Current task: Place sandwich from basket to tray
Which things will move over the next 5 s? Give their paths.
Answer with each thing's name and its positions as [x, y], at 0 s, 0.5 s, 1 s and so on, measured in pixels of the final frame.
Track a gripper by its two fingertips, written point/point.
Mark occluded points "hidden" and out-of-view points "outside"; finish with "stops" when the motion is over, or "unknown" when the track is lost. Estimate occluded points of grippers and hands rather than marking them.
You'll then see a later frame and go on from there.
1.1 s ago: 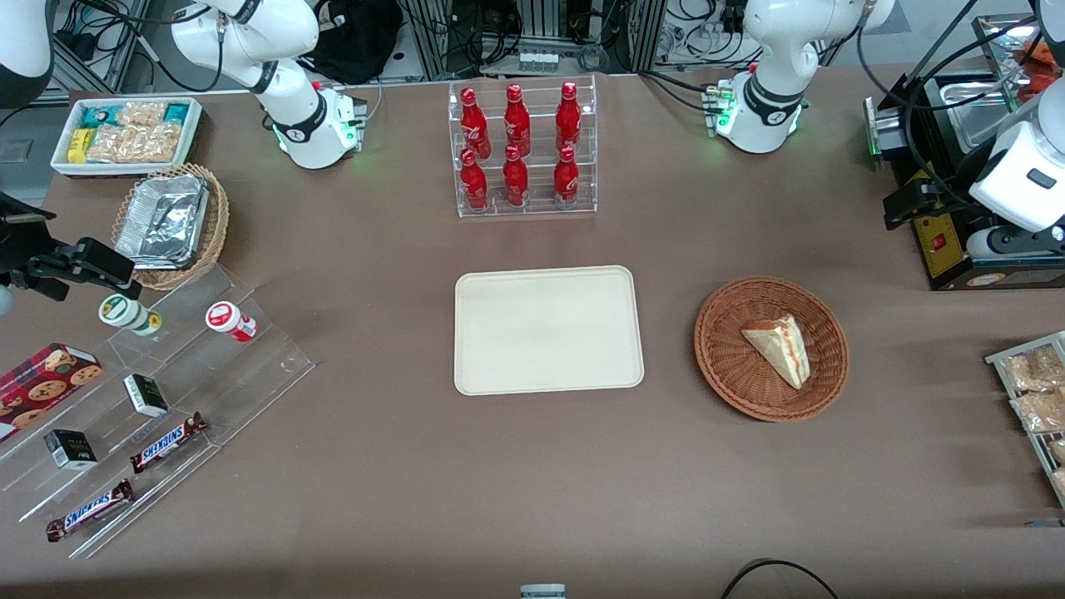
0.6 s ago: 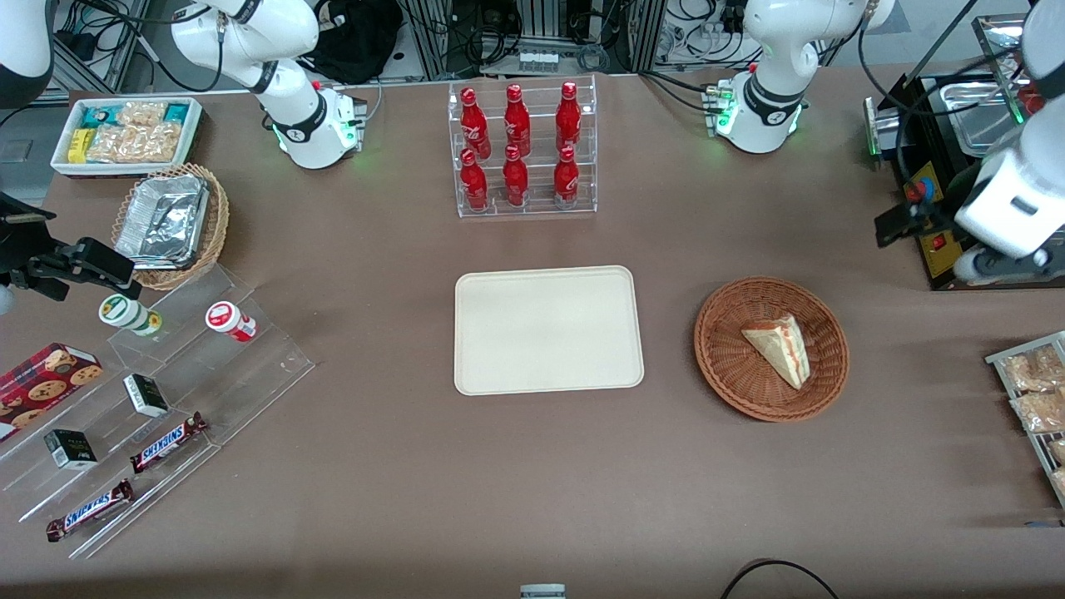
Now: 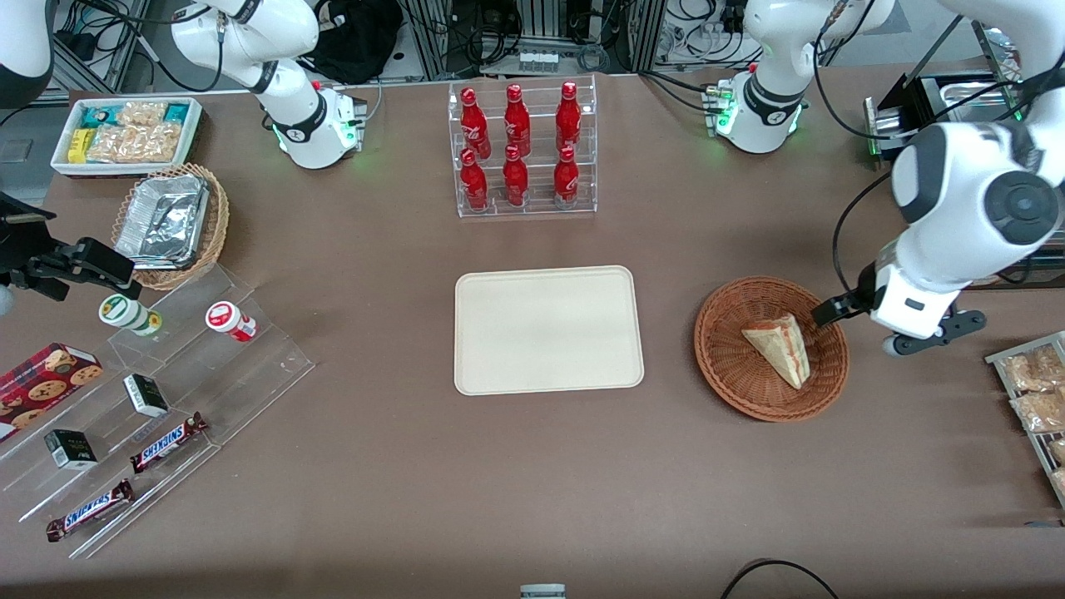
triangular sandwich: [780, 349] [780, 349] [780, 349] [773, 349] [722, 343] [671, 337] [615, 333] [564, 332] [554, 324] stops
gripper: [820, 323]/[869, 304] [792, 330]/[828, 304] [770, 341]/[805, 317] [773, 339]/[791, 327] [788, 332]/[798, 326] [680, 301]/[688, 298] [605, 301]/[613, 299] [558, 305]/[564, 305] [549, 299]/[558, 298] [534, 297]/[574, 290] [599, 277]/[651, 259]

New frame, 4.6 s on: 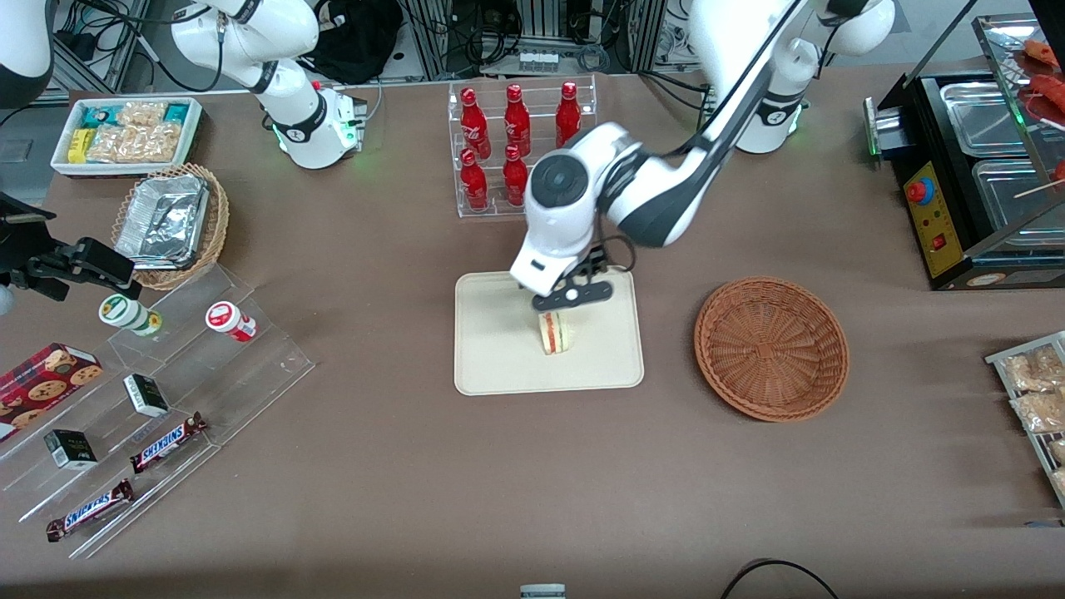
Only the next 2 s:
gripper: [540, 289]/[588, 279] [641, 269]/[696, 249] [805, 215]/[871, 197] [863, 218]/[931, 206] [872, 226]/[940, 215]

